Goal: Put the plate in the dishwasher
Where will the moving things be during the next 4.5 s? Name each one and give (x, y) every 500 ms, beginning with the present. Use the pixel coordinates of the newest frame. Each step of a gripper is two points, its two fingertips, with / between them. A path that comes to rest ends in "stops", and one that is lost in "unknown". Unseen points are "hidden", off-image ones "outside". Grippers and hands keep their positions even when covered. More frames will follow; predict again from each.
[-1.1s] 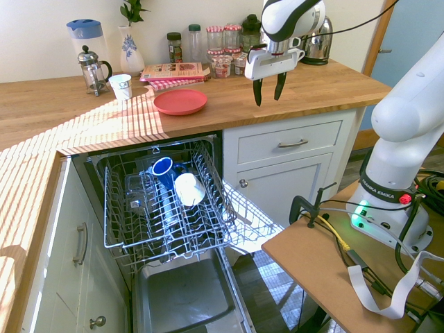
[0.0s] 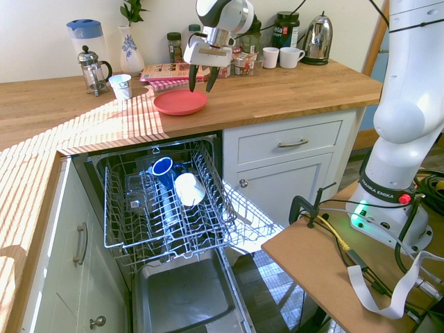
red plate: (180, 102) (180, 102) (178, 103) (177, 103) (172, 103) (166, 102) (161, 111) (156, 147) (152, 183) (150, 202)
robot gripper: (191, 92)/(207, 92) (183, 97)/(200, 94) (178, 99)/(194, 94) (180, 98)/(194, 94) (179, 94)/(188, 90) (177, 90)/(182, 87) (171, 98)/(173, 95) (156, 141)/(158, 138) (140, 184)/(143, 181) (132, 207)/(135, 204)

